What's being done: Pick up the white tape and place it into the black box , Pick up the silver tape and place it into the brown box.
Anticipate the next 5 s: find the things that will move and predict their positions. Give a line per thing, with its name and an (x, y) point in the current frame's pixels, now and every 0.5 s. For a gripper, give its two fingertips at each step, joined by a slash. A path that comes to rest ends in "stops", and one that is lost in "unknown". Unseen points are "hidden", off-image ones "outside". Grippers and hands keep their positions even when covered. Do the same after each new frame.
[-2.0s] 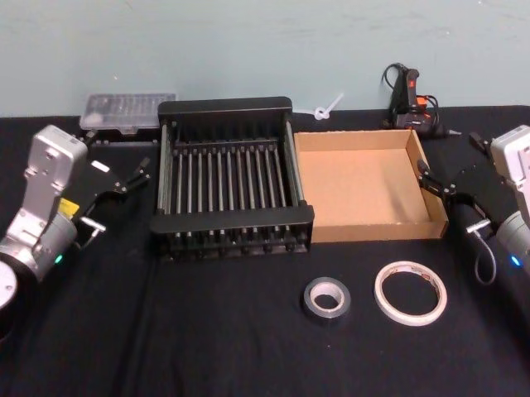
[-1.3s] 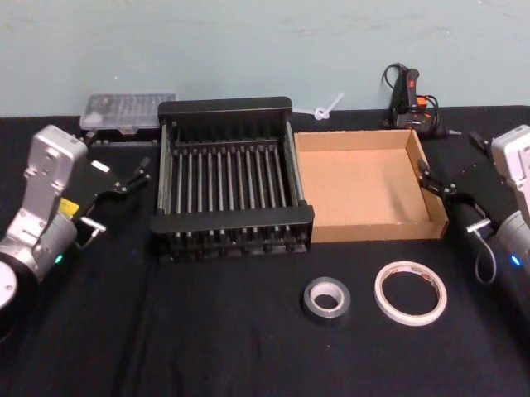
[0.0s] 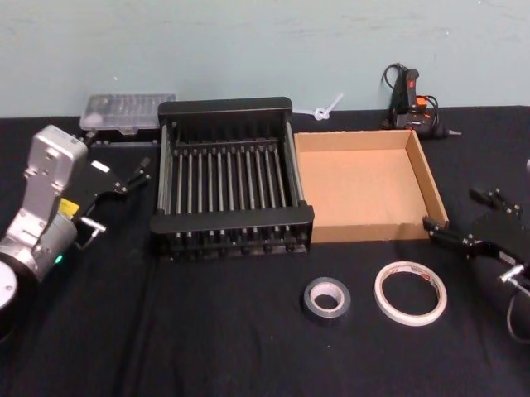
white tape roll: (411, 294) (411, 294) (411, 294) (411, 294) (411, 294) (411, 294) (411, 294) (405, 297) (403, 293) (401, 283) (400, 274)
robot's right gripper: (425, 219)/(468, 193) (415, 255)/(455, 231) (407, 276)/(446, 251) (402, 284)/(439, 259) (399, 288)/(435, 263) (397, 290)/(434, 264) (399, 288)/(432, 264) (407, 282)/(424, 270) (416, 278)/(420, 275) (416, 278)/(420, 275) (415, 250)/(420, 246)

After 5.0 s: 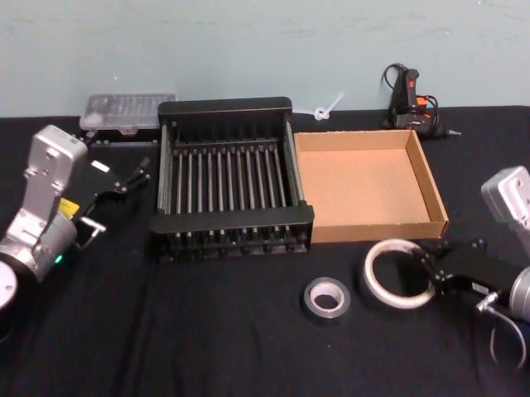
white tape roll: (400, 274) (373, 210) (339, 188) (303, 175) (273, 165) (269, 162) (264, 187) (262, 204) stops
robot's right gripper: (415, 250)/(420, 246) (394, 187)/(399, 184) (353, 155)/(358, 151) (314, 146)/(318, 142) (287, 141)/(291, 138) (283, 138)/(288, 135) (278, 141)/(291, 131) (268, 149)/(299, 124) (277, 148)/(316, 119) (320, 160)/(360, 131) (336, 224)/(373, 191)

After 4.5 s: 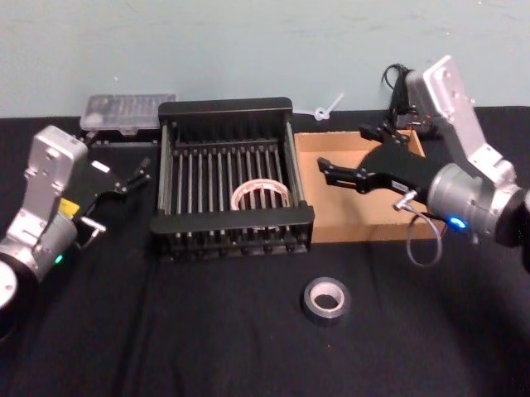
silver tape roll: (326, 301) (326, 301) (326, 301) (326, 301) (326, 301) (326, 301) (326, 301) (326, 301) (332, 296) (332, 294) (345, 230)
robot's right gripper: (320, 160)/(360, 131) (336, 224)/(373, 191) (328, 276)/(361, 240) (322, 289)/(353, 254) (320, 294)/(350, 260) (320, 297)/(350, 263) (320, 297)/(350, 263) (325, 291)/(344, 268) (333, 283)/(340, 276) (334, 281)/(340, 274) (348, 220)/(355, 214)

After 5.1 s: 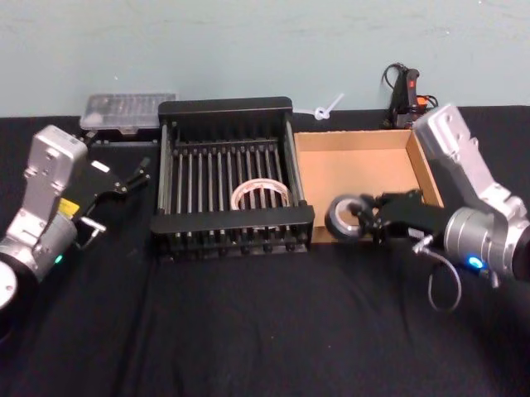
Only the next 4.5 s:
silver tape roll: (348, 218) (367, 182) (366, 186) (365, 191) stops
robot's right gripper: (353, 205)/(360, 200) (373, 171)/(381, 167) (377, 169)/(386, 165) (370, 171)/(388, 163) (360, 176)/(397, 159) (359, 176)/(400, 157) (380, 134)/(428, 116) (396, 159)/(447, 141) (404, 167)/(455, 151) (404, 167)/(454, 151)

